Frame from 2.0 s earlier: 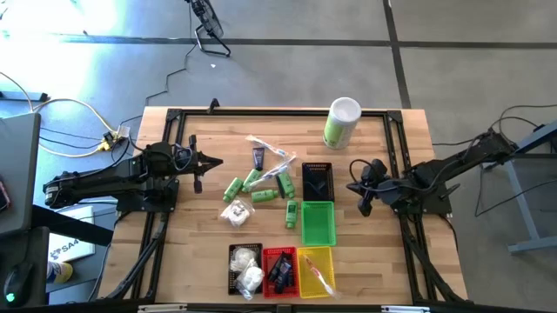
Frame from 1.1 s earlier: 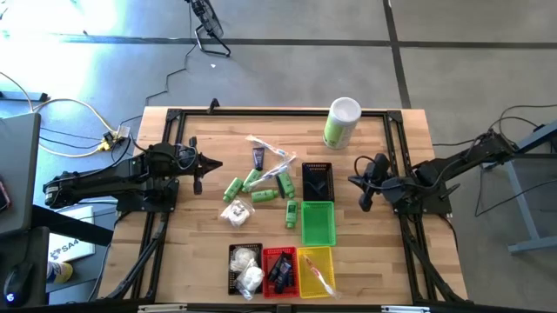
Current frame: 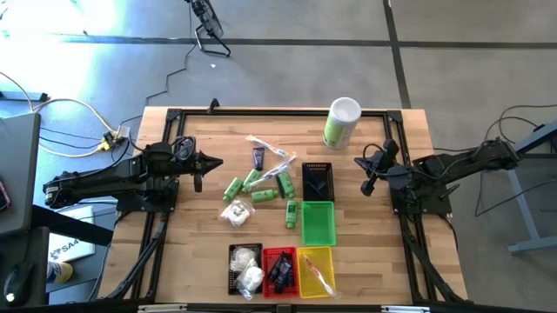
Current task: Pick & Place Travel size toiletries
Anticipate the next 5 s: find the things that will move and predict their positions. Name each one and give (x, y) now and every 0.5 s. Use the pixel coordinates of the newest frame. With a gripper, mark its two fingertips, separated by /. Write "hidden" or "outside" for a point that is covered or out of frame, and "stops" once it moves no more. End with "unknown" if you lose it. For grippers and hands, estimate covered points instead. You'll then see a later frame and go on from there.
robot's left gripper: (223, 161)/(223, 162) (225, 165)/(226, 166) (232, 171)/(232, 171) (240, 179)/(240, 179) (241, 178)/(241, 180) (240, 171)/(241, 185) (240, 170)/(241, 186) (240, 170)/(241, 186) (241, 170)/(242, 186) (253, 174)/(254, 190) (262, 177)/(263, 193)

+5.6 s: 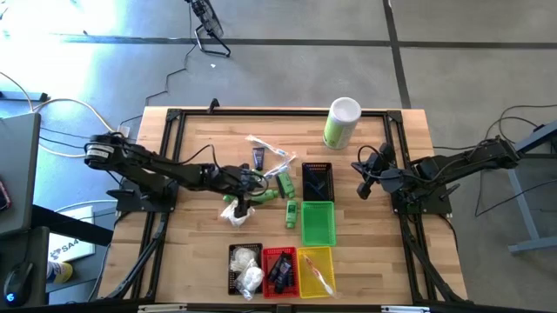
small green bottle: (265, 196) (265, 196) (265, 196) (265, 195) (264, 194) (266, 187) (266, 172) (265, 163) (265, 163) (271, 167) (277, 172)
robot's left gripper: (263, 188)/(262, 203) (260, 189)/(262, 203) (259, 191)/(262, 204) (259, 193)/(261, 202) (259, 193)/(261, 202) (264, 186)/(265, 196) (265, 164)/(266, 176) (265, 160)/(266, 171) (265, 160)/(266, 172) (269, 164)/(270, 176) (275, 169)/(275, 180)
robot's right gripper: (352, 164)/(352, 164) (352, 164)/(352, 164) (352, 164)/(352, 164) (352, 164)/(352, 164) (352, 164)/(352, 164) (350, 164)/(350, 164) (339, 163)/(339, 163) (317, 161)/(317, 161) (294, 170)/(296, 159) (280, 178)/(282, 159) (279, 180)/(280, 160)

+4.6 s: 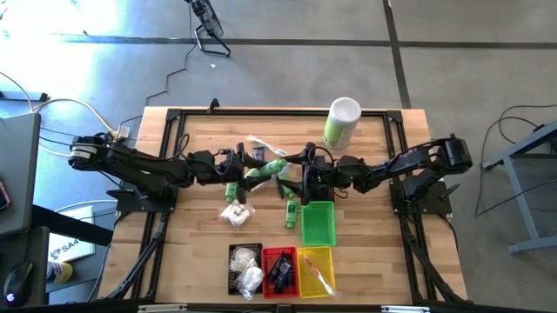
small green bottle: (272, 168) (278, 173) (280, 174) (282, 173) (282, 173) (282, 173) (282, 173) (282, 173) (287, 177) (293, 181) (300, 188)
robot's right gripper: (279, 179)/(281, 159) (279, 180)/(280, 161) (279, 183)/(280, 163) (279, 181)/(280, 164) (279, 178)/(280, 167) (279, 178)/(280, 168) (279, 178)/(280, 168) (279, 178)/(280, 168) (279, 179)/(280, 169) (284, 179)/(284, 169) (295, 196)/(295, 189)

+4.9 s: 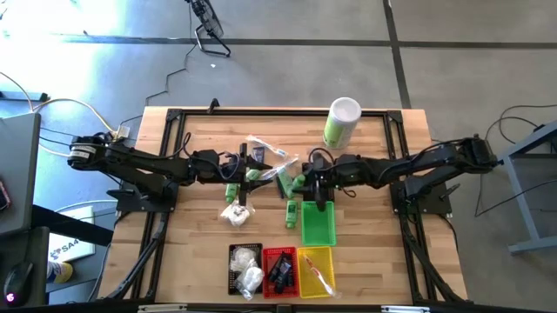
small green bottle: (297, 184) (310, 205) (316, 215) (317, 217) (314, 223) (311, 227) stops
robot's left gripper: (273, 169)/(273, 181) (272, 172)/(272, 183) (272, 172)/(272, 184) (272, 173)/(272, 185) (272, 173)/(272, 185) (271, 173)/(272, 185) (271, 173)/(272, 184) (269, 175)/(269, 187) (254, 179)/(257, 189) (232, 177)/(239, 182) (225, 179)/(233, 183)
robot's right gripper: (293, 191)/(293, 182) (306, 215)/(307, 208) (313, 219)/(315, 213) (315, 226)/(318, 220) (315, 225)/(319, 216) (316, 222)/(317, 215) (302, 187)/(303, 181) stops

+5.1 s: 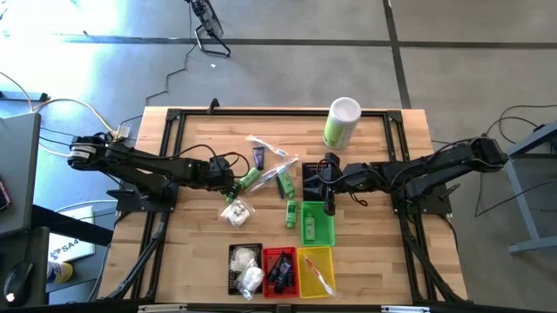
small green bottle: (233, 191) (233, 191) (233, 191) (234, 190) (234, 190) (234, 190) (240, 179) (249, 171) (261, 168) (265, 163) (265, 161)
robot's left gripper: (225, 179)/(233, 183) (225, 180)/(233, 184) (227, 182)/(234, 186) (231, 184)/(238, 189) (230, 186)/(237, 191) (232, 184)/(239, 190) (235, 177)/(242, 184) (255, 163)/(258, 173) (265, 163)/(267, 175) (269, 152)/(273, 163) (269, 152)/(273, 163)
robot's right gripper: (304, 188)/(304, 182) (304, 188)/(304, 182) (304, 188)/(304, 182) (304, 188)/(305, 182) (304, 188)/(305, 182) (304, 188)/(305, 182) (304, 188)/(305, 182) (303, 188)/(304, 181) (301, 187)/(301, 181) (298, 176)/(300, 170) (284, 168)/(286, 163)

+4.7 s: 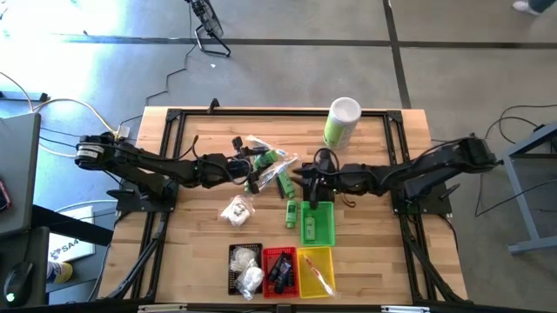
small green bottle: (265, 160) (265, 161) (265, 161) (265, 161) (265, 161) (266, 161) (268, 161) (269, 161) (269, 161) (270, 161) (280, 160)
robot's right gripper: (291, 177)/(293, 171) (283, 166)/(286, 160) (278, 169)/(285, 159) (270, 172)/(275, 161) (268, 167)/(273, 157) (267, 167)/(273, 157) (268, 166)/(274, 156) (271, 162)/(274, 157) (271, 161)/(274, 157) (271, 161)/(274, 157) (275, 161)/(279, 157)

